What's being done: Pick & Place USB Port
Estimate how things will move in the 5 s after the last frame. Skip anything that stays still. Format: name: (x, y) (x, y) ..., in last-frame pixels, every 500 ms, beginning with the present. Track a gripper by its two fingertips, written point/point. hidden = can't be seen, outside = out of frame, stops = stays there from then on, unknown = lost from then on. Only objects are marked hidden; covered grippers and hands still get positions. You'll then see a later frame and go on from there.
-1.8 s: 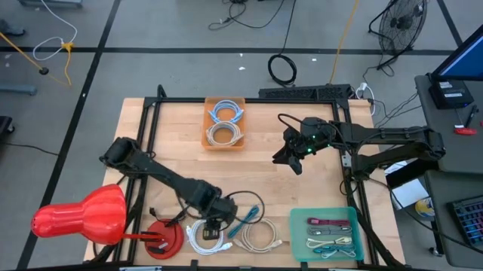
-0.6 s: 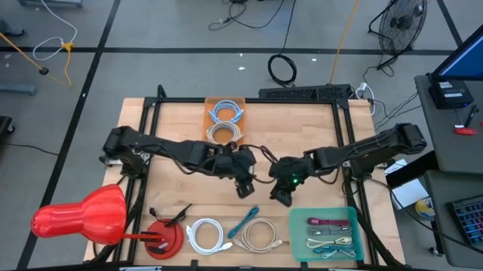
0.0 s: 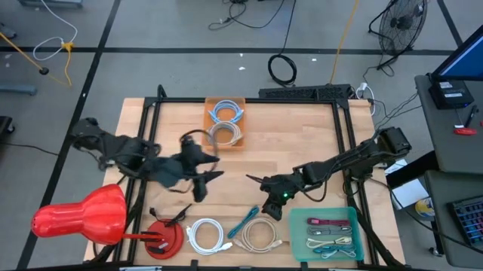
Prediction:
beige coiled cable: (259, 236) (259, 236) (259, 236) (259, 236) (259, 236) (260, 232) (262, 227) (265, 200) (271, 170) stops
robot's left gripper: (221, 159)/(225, 171) (200, 165)/(201, 169) (196, 160)/(197, 163) stops
robot's right gripper: (262, 212)/(263, 208) (259, 215)/(259, 212) (267, 217)/(268, 210) (265, 225)/(267, 217) (266, 223)/(267, 216) (268, 217)/(268, 216) (267, 215)/(267, 214) (270, 193)/(270, 192) (280, 155)/(281, 154) (283, 160)/(284, 160) (285, 167)/(289, 162)

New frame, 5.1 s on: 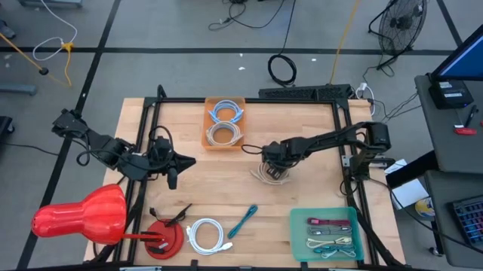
beige coiled cable: (272, 172) (274, 176) (275, 171) (272, 159) (274, 152) (274, 144) (273, 139) (272, 138) (272, 137) (278, 137) (279, 133)
robot's left gripper: (196, 160)/(197, 162) (196, 161)/(197, 163) (199, 153)/(200, 155) (228, 162)/(229, 162) (242, 150)/(243, 150) (251, 133)/(253, 129) (257, 139)/(259, 134) (261, 135)/(263, 131) (257, 133)/(263, 132) (257, 135)/(262, 135) (257, 131)/(263, 131)
robot's right gripper: (288, 168)/(293, 163) (290, 168)/(291, 168) (290, 157)/(290, 157) (284, 149)/(284, 149) (284, 138)/(284, 138) (286, 130)/(286, 130) (286, 124)/(286, 123) (281, 124)/(281, 124) (283, 123)/(283, 123) (287, 124)/(288, 124) (289, 119)/(289, 119)

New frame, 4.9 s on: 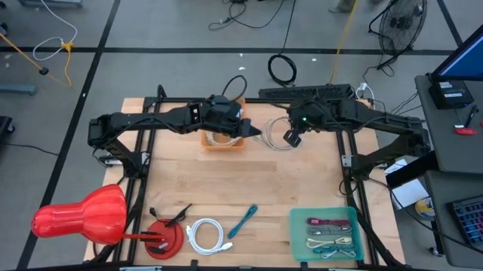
beige coiled cable: (280, 134) (275, 131) (274, 131) (274, 130) (274, 129) (274, 128) (270, 128) (269, 128) (270, 128) (269, 131) (266, 133)
robot's right gripper: (290, 120)/(290, 120) (287, 117)/(287, 117) (283, 118)/(283, 118) (283, 117)/(283, 117) (283, 117)/(283, 117) (284, 115)/(284, 115) (280, 117)/(280, 117) (277, 116)/(278, 116) (278, 117)/(279, 116) (278, 121)/(278, 120) (276, 124)/(277, 124)

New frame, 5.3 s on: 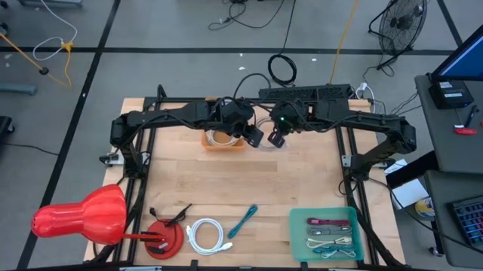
beige coiled cable: (266, 133) (272, 138) (273, 141) (274, 143) (273, 143) (271, 143) (266, 144) (264, 143) (261, 139) stops
robot's left gripper: (254, 130)/(258, 133) (258, 132)/(263, 135) (262, 138)/(266, 141) (262, 137)/(267, 141) (260, 134)/(268, 138) (264, 135)/(268, 138) (255, 137)/(260, 140) (253, 134)/(258, 137) (249, 126)/(254, 129) (248, 116)/(253, 120) (249, 111)/(254, 115)
robot's right gripper: (276, 125)/(277, 124) (279, 126)/(279, 126) (280, 129)/(280, 129) (282, 130)/(282, 130) (282, 129)/(282, 129) (281, 129)/(281, 129) (277, 132)/(277, 132) (274, 133)/(274, 133) (271, 134)/(271, 133) stops

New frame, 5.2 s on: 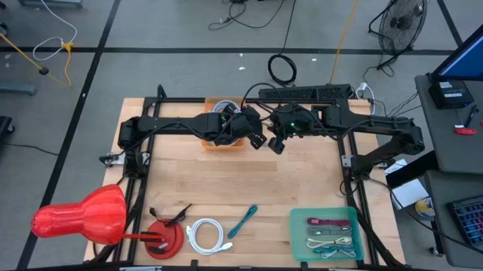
beige coiled cable: (260, 135) (251, 132) (232, 119) (228, 100) (230, 114) stops
robot's left gripper: (252, 115)/(253, 116) (234, 126)/(235, 127) (221, 114)/(222, 115) (215, 102)/(216, 102) (219, 115)/(220, 115) (212, 110)/(213, 110) (214, 116)/(216, 116) (216, 117)/(218, 118) (214, 111)/(219, 112) (213, 105)/(218, 106) (229, 113)/(229, 113)
robot's right gripper: (268, 133)/(269, 132) (274, 132)/(274, 130) (282, 131)/(283, 130) (286, 136)/(287, 135) (287, 135)/(287, 134) (287, 134)/(288, 133) stops

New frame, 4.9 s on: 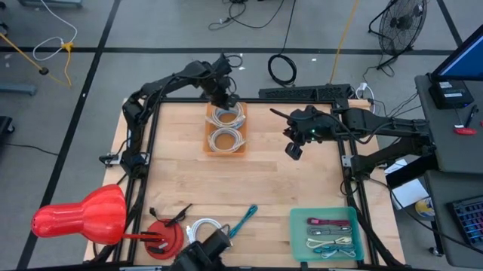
robot's left gripper: (227, 110)/(228, 110) (229, 118)/(229, 118) (245, 102)/(245, 102) (247, 109)/(247, 109) (244, 112)/(244, 112) (243, 112)/(243, 112) (240, 115)/(240, 115) (245, 112)/(245, 112) (225, 113)/(225, 113) (223, 115)/(228, 119) (224, 116)/(231, 122)

